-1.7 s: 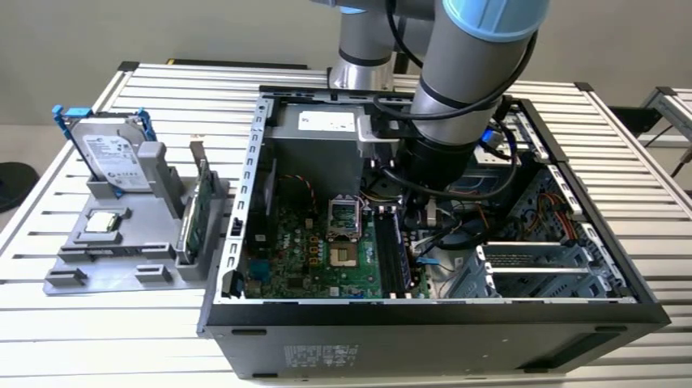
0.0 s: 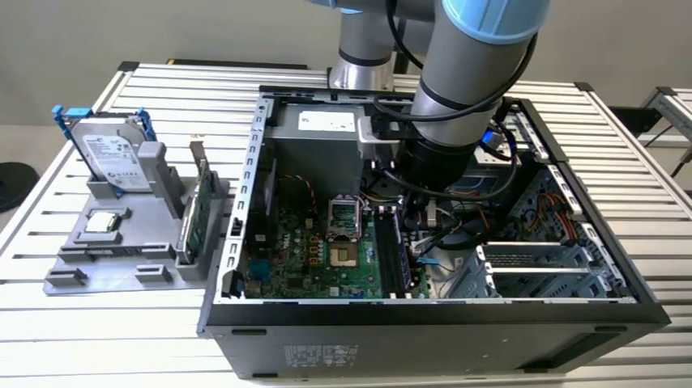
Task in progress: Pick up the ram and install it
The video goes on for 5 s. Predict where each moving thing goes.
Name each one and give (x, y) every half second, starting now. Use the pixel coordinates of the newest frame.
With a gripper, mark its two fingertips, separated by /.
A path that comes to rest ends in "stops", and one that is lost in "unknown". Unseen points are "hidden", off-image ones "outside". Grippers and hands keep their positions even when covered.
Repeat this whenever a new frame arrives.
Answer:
gripper: (406, 230)/(406, 230) (405, 233)/(405, 233) (404, 236)/(404, 236) (403, 239)/(403, 239) (403, 240)/(403, 240) (402, 242)/(402, 242) (402, 242)/(402, 242) (403, 238)/(403, 238) (406, 229)/(406, 229) (410, 220)/(410, 220) (412, 212)/(412, 212)

